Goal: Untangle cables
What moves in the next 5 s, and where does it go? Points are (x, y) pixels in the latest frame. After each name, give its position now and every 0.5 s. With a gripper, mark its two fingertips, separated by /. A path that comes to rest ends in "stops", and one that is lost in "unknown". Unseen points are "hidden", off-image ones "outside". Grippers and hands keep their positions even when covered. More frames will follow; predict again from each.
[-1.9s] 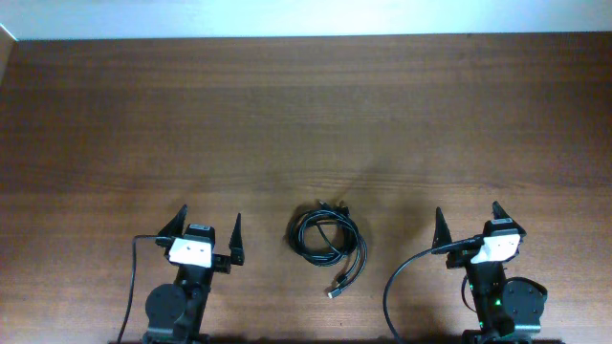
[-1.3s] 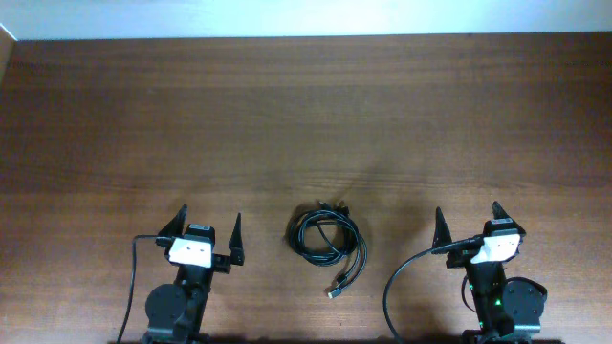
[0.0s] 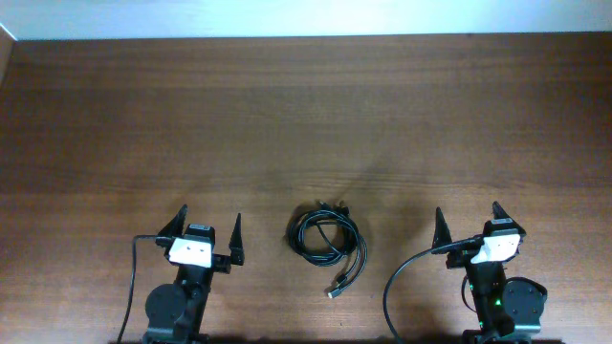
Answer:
robot's left gripper: (188, 206)/(239, 214) (188, 206)/(239, 214) (199, 224)/(248, 238) (223, 224)/(266, 245) (254, 226)/(291, 253) (271, 237)/(305, 264) (279, 225)/(315, 246) (278, 221)/(318, 237) (277, 226)/(317, 241) (297, 229)/(303, 232) (308, 206)/(309, 207)

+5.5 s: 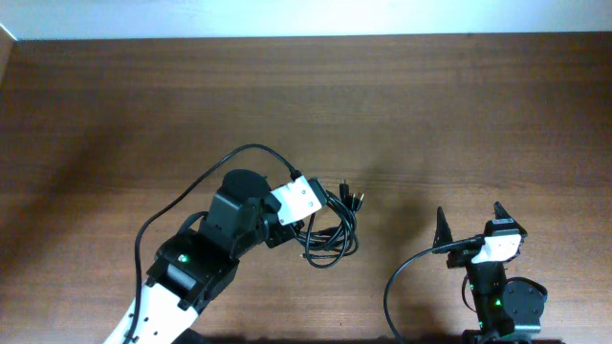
bundle of black cables: (331, 227) (328, 257) (339, 188) (337, 185) (334, 182) (332, 179) (328, 179) (325, 183) (324, 183) (323, 183) (335, 188)
robot's left gripper: (302, 189)/(302, 190) (312, 214)/(312, 215) (302, 182)/(303, 183) (301, 194)/(302, 193) (313, 202)/(313, 201) (309, 200)/(309, 199) (305, 200)/(306, 200) (301, 204)/(302, 203) stops
robot's right gripper: (441, 209)/(493, 204) (420, 219)/(459, 209) (410, 237)/(442, 226) (407, 239)/(424, 224) (403, 250)/(417, 234) (404, 245)/(423, 239) (379, 237)/(400, 234) (358, 240)/(379, 229) (358, 239)/(379, 229) (358, 239)/(381, 228) (357, 228)/(375, 216)

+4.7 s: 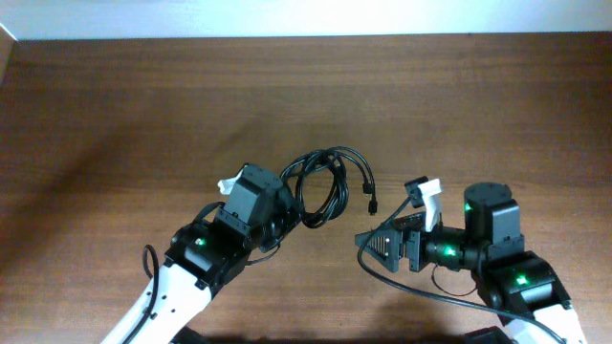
bundle of black cables: (322, 183) (344, 191) (358, 196) (356, 197) (352, 196) (345, 189) (322, 169) (333, 179) (347, 187) (354, 188) (348, 190)
robot's left gripper: (299, 206)/(300, 205) (318, 211)/(319, 211) (330, 211)/(331, 211) (328, 213)/(329, 213) (326, 214)/(326, 214) (319, 208)/(319, 207) (302, 196)/(302, 195) (302, 197)/(302, 196) (313, 194)/(313, 194) (329, 191)/(329, 191) (322, 202)/(323, 202)
robot's right gripper: (358, 239)/(380, 227) (359, 223)/(373, 213) (366, 220)/(372, 216) (368, 219)/(368, 219) (365, 222)/(365, 222) (364, 224)/(364, 224) (361, 227)/(366, 222) (359, 228)/(368, 219) (358, 228)/(369, 218) (364, 223)/(364, 223) (364, 224)/(364, 224)

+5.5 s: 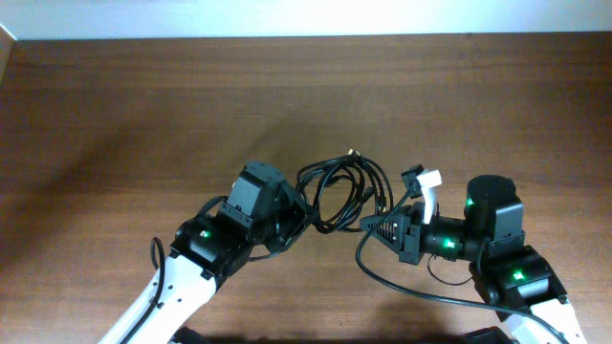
bundle of black cables: (343, 191) (337, 189) (335, 186) (349, 177) (359, 184) (366, 189) (365, 189) (353, 181) (345, 181) (355, 196) (350, 203)
robot's left gripper: (314, 213)/(315, 212) (313, 216)/(313, 215) (302, 216)/(302, 216) (313, 186)/(314, 186) (319, 195)/(319, 195) (336, 197)/(336, 197) (332, 193)/(332, 193) (325, 205)/(325, 204) (317, 200)/(317, 199) (327, 193)/(328, 193) (316, 195)/(316, 195)
robot's right gripper: (362, 222)/(362, 222) (362, 222)/(363, 222) (360, 223)/(364, 219) (356, 227)/(368, 216) (359, 228)/(370, 219) (371, 220)/(376, 217) (373, 219)/(373, 219) (373, 218)/(373, 218) (367, 223)/(379, 215) (375, 219)/(391, 218) (378, 219)/(396, 220)

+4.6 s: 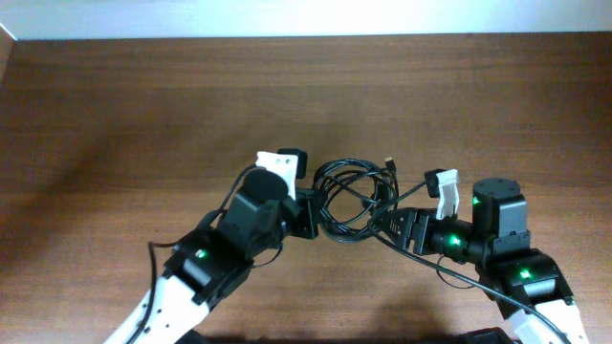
bundle of black cables: (357, 199) (348, 204) (343, 210) (338, 217) (342, 223) (349, 225) (354, 224) (353, 224) (354, 223) (366, 225) (377, 226)
robot's left gripper: (325, 193)/(326, 194) (315, 194)/(316, 195) (296, 193)/(297, 193) (305, 199)/(306, 199) (323, 211)/(323, 212) (326, 207)/(326, 208) (328, 203)/(329, 204) (324, 199)/(325, 199) (316, 195)/(317, 195) (330, 191)/(331, 191) (346, 200)/(347, 200)
robot's right gripper: (377, 218)/(393, 217) (378, 219)/(396, 220) (368, 217)/(380, 213) (368, 218)/(380, 215) (368, 219)/(380, 215) (379, 219)/(396, 221) (393, 222)/(414, 230) (384, 223)/(403, 222) (393, 230)/(417, 226) (406, 228)/(435, 231) (408, 224)/(436, 227)

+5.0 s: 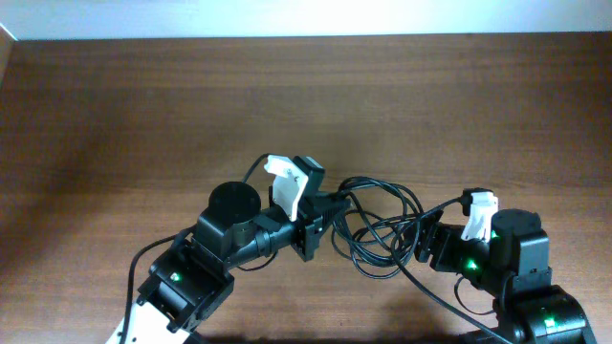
bundle of black cables: (377, 226) (353, 225) (326, 216) (328, 202) (329, 188) (352, 195) (371, 201) (375, 206) (379, 212) (374, 211) (363, 205)
robot's left gripper: (346, 200)/(347, 200) (311, 202)/(312, 203) (282, 200)/(283, 200) (277, 199)/(278, 199) (294, 199)/(294, 198) (322, 199)/(322, 199) (343, 218)/(343, 217) (345, 224)/(345, 223) (351, 233)/(352, 232) (350, 226)/(350, 225) (322, 193)/(322, 192)
robot's right gripper: (408, 224)/(436, 227) (421, 230)/(452, 239) (420, 230)/(451, 240) (403, 226)/(433, 227) (389, 225)/(404, 222) (399, 215)/(406, 223) (404, 223)/(414, 232) (410, 220)/(420, 230) (422, 220)/(437, 236) (409, 224)/(409, 224) (400, 227)/(401, 227)

